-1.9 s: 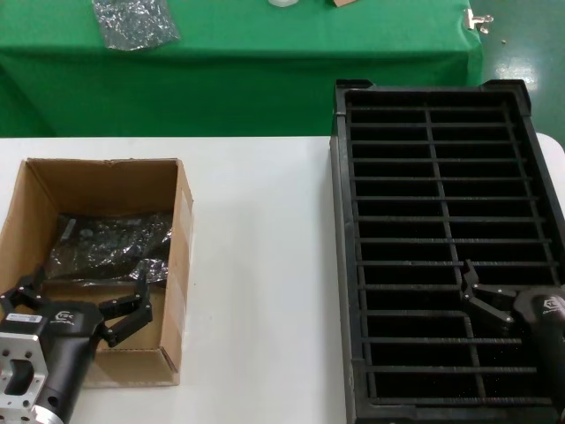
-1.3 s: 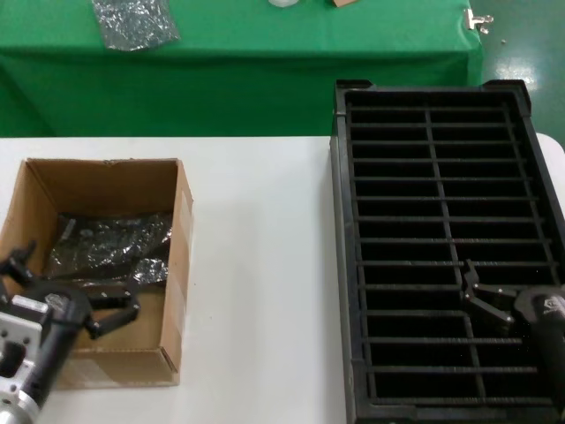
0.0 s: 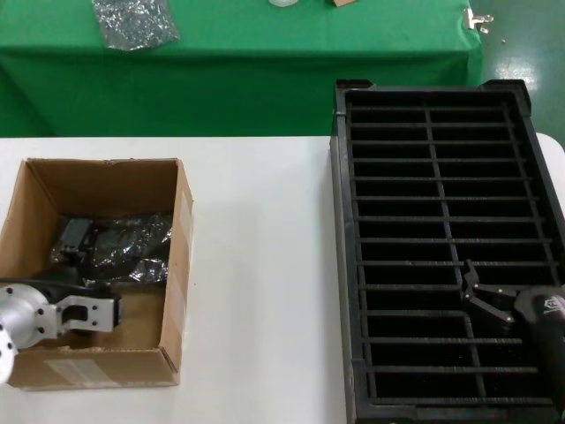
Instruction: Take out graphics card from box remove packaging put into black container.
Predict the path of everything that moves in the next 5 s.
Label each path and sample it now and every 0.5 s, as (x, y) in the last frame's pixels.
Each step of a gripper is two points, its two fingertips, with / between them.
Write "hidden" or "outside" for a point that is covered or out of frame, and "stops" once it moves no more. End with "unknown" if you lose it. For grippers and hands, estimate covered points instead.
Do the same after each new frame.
graphics card: (106, 247) (106, 247) (106, 247) (106, 242) (104, 239) (89, 231) (71, 184) (91, 176) (98, 178) (145, 198) (176, 211)
translucent antistatic bag: (111, 249) (111, 249) (112, 248) (113, 243) (112, 241) (101, 231) (86, 184) (114, 172) (121, 175) (168, 196) (199, 213)
robot's left gripper: (105, 232)/(104, 306) (109, 232)/(107, 299) (105, 226)/(105, 274) (106, 233)/(106, 253) (104, 243)/(104, 250) (98, 222)/(98, 226) (70, 166)/(71, 171) (88, 152)/(90, 157) (94, 154)/(96, 160) (148, 175)/(150, 180) (188, 193)/(190, 198)

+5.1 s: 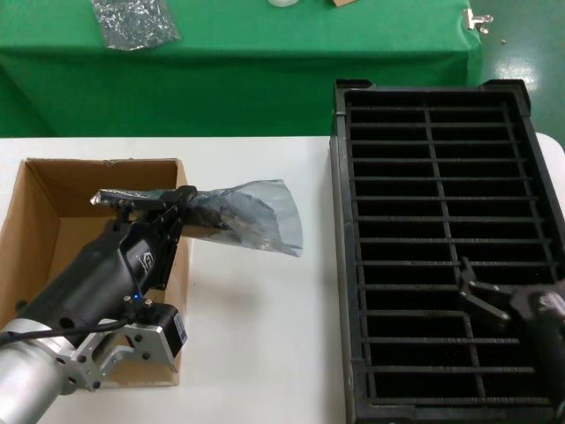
robot's right gripper: (461, 260)/(556, 249) (361, 217)/(449, 189) (319, 208)/(389, 172) (306, 209)/(339, 188) (314, 220)/(327, 209) (283, 245)/(287, 241) (283, 242)/(286, 238) (267, 237)/(269, 233) (239, 254)/(241, 249) (241, 255)/(243, 250) (237, 264)/(240, 259)

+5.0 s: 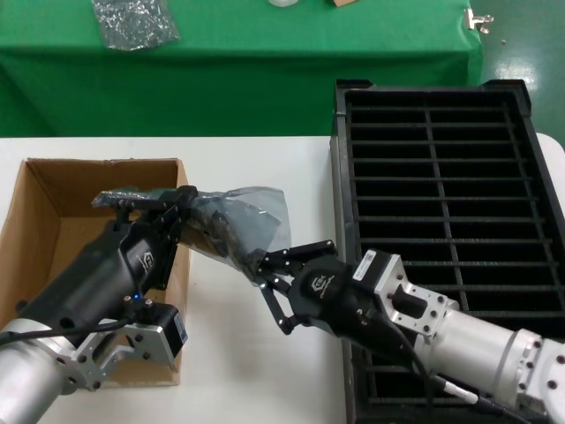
graphics card: (178, 218) (181, 217) (179, 212) (179, 211) (179, 209) (180, 207) (186, 201) (265, 194) (413, 195) (427, 188) (437, 231)
translucent antistatic bag: (200, 224) (202, 219) (199, 218) (197, 216) (196, 214) (195, 212) (194, 205) (218, 181) stops
robot's right gripper: (237, 264)/(240, 259) (256, 247)/(259, 244) (247, 238)/(250, 234) (239, 243)/(245, 234) (235, 250)/(251, 226) (230, 238)/(242, 221) (242, 230)/(248, 220) (333, 224)/(339, 213) (460, 218)/(467, 206) (475, 217)/(483, 205) (465, 225)/(472, 213)

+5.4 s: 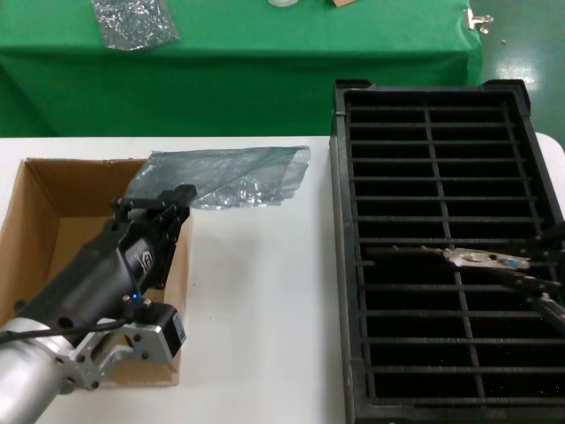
graphics card: (445, 265) (457, 324) (450, 318) (443, 314) (451, 310) (448, 310) (432, 319) (420, 326) stops
translucent antistatic bag: (217, 178) (217, 178) (217, 178) (217, 177) (217, 177) (217, 177) (217, 177) (217, 177) (253, 177) (319, 188) (287, 237)
robot's left gripper: (188, 193)/(190, 198) (188, 193)/(190, 198) (188, 193)/(190, 198) (188, 193)/(190, 198) (188, 193)/(190, 198) (188, 193)/(190, 198) (188, 193)/(190, 198) (188, 193)/(190, 198) (208, 193)/(210, 198) (291, 225)/(295, 229) (258, 286)/(263, 287)
robot's right gripper: (492, 268)/(494, 254) (510, 320)/(508, 306) (498, 314)/(495, 300) (488, 309)/(486, 296) (496, 300)/(494, 287) (491, 301)/(489, 289) (471, 309)/(467, 290) (479, 316)/(470, 270) (487, 331)/(471, 253) (494, 341)/(474, 241) (495, 343)/(475, 238)

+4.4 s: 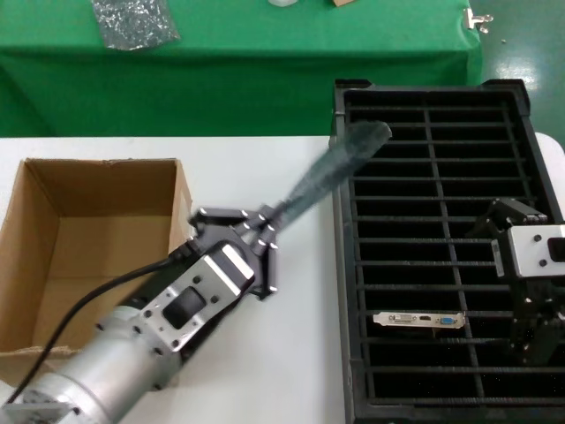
translucent antistatic bag: (325, 178) (293, 227) (261, 276) (269, 280) (276, 283) (282, 286) stops
robot's left gripper: (278, 210)/(282, 214) (272, 276)/(276, 278) (237, 279)/(244, 280) (214, 221)/(234, 238) (158, 157)/(209, 207) (165, 165)/(236, 224) (149, 178)/(238, 233) (118, 202)/(213, 240) (75, 239)/(172, 257) (50, 268)/(146, 273) (50, 268)/(146, 273)
robot's right gripper: (493, 341)/(474, 241) (495, 343)/(475, 238) (495, 343)/(475, 238) (495, 343)/(475, 238) (454, 343)/(438, 238) (355, 329)/(361, 223) (305, 287)/(343, 186) (324, 239)/(394, 164) (401, 232)/(490, 196) (457, 256)/(551, 242) (457, 256)/(551, 242)

